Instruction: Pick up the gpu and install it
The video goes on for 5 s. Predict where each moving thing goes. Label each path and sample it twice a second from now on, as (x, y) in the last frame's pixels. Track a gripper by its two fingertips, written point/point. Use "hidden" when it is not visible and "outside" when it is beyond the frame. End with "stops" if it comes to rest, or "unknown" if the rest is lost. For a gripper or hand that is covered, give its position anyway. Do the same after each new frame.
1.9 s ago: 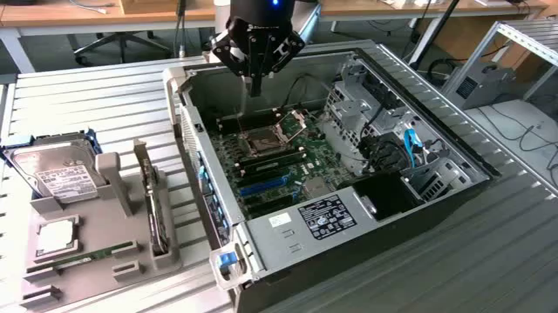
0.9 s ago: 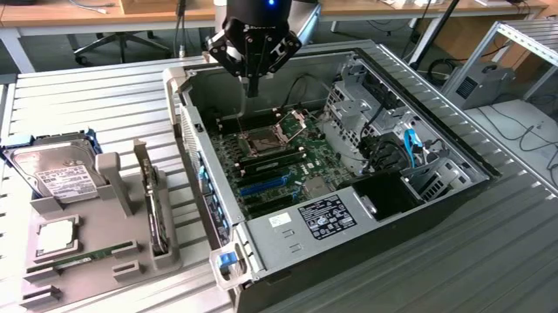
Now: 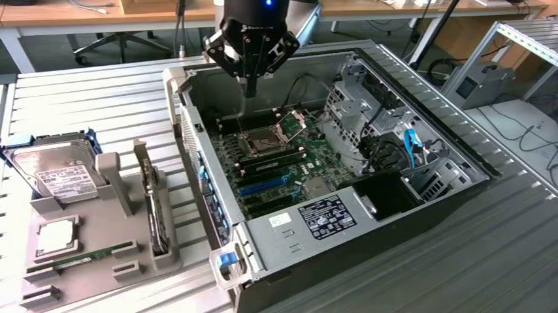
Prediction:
gripper: (249, 93)/(249, 93) (248, 93)/(247, 93) (247, 94)/(246, 94) (245, 94)/(245, 94) (244, 94)/(244, 94) (243, 94)/(243, 94) (242, 94)/(241, 94) (240, 95)/(240, 95) (239, 95)/(238, 95) stops

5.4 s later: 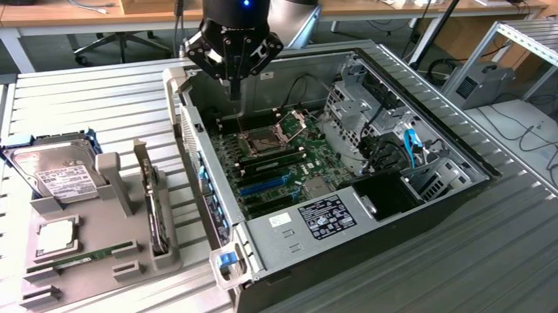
gripper: (234, 96)/(234, 96) (233, 96)/(232, 96) (230, 96)/(230, 96) (226, 97)/(226, 97) (224, 97)/(224, 97) (221, 98)/(221, 98) (219, 98)/(219, 98) (217, 99)/(217, 99) (215, 99)/(215, 99) (213, 99)/(213, 99) (210, 100)/(210, 100)

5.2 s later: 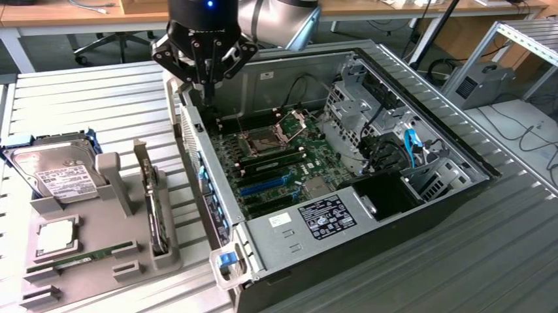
gripper: (210, 100)/(209, 100) (208, 100)/(207, 100) (206, 100)/(206, 101) (205, 101)/(204, 101) (204, 101)/(203, 101) (202, 101)/(202, 101) (201, 101)/(200, 101) (200, 102)/(199, 102) (198, 102)/(198, 102) (196, 102)/(196, 102) (193, 103)/(193, 103)

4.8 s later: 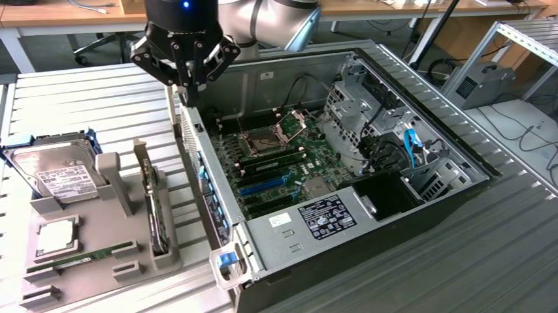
gripper: (194, 103)/(194, 103) (192, 103)/(191, 103) (190, 103)/(190, 103) (188, 104)/(188, 104) (186, 104)/(185, 104) (183, 104)/(183, 105) (181, 105)/(181, 105) (179, 105)/(178, 105) (175, 106)/(175, 106) (172, 106)/(171, 107) (168, 107)/(168, 107)

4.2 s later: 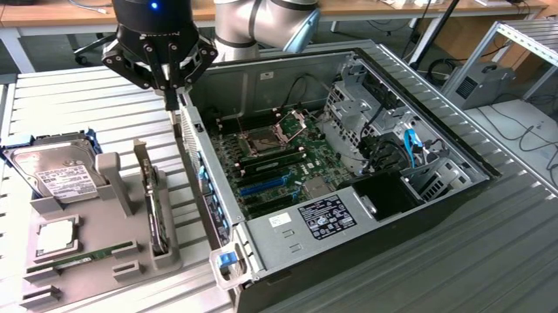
gripper: (174, 106)/(173, 106) (170, 107)/(170, 107) (167, 107)/(167, 107) (164, 108)/(163, 108) (160, 108)/(160, 108) (156, 109)/(156, 109) (152, 110)/(152, 110) (149, 110)/(148, 111) (144, 111)/(144, 111) stops

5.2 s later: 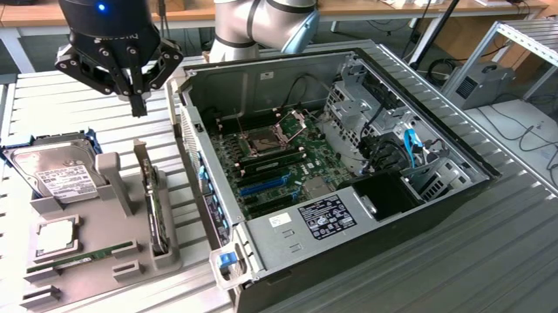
gripper: (141, 112)/(141, 112) (142, 114)/(141, 114) (142, 116)/(142, 116) (143, 118)/(142, 118) (143, 120)/(143, 120) (144, 122)/(143, 122) (144, 123)/(144, 123) (145, 125)/(144, 125) (145, 127)/(145, 127) stops

